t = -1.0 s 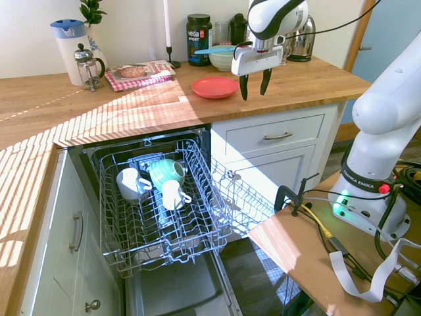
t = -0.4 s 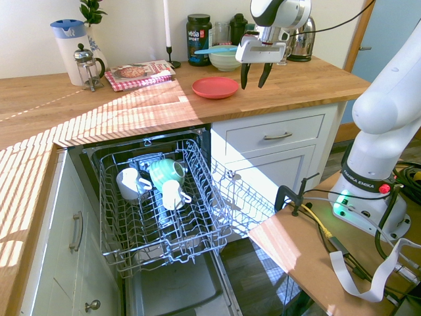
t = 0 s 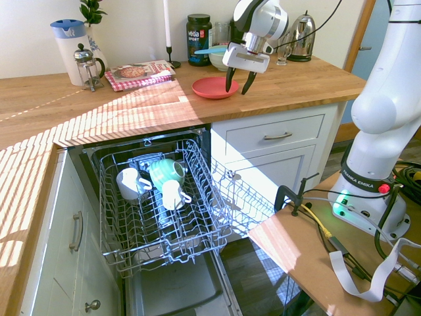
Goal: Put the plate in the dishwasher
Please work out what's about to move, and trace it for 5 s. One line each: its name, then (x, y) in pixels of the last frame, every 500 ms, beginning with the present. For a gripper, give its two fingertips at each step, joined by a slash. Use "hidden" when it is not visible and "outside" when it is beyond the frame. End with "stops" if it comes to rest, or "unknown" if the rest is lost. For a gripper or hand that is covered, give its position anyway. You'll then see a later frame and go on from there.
red plate: (215, 88) (215, 88) (215, 88) (214, 88) (213, 89) (208, 97) (186, 132) (164, 167) (149, 194) (148, 203) (145, 207)
gripper: (245, 91)/(230, 89) (241, 89)/(226, 86) (242, 89)/(227, 86) (238, 90)/(230, 88) (234, 89)/(231, 89) (228, 76)/(228, 76) (183, 42)/(183, 42) (143, 120)/(143, 120) (139, 161)/(139, 161) (137, 177)/(137, 177) (129, 190)/(129, 191)

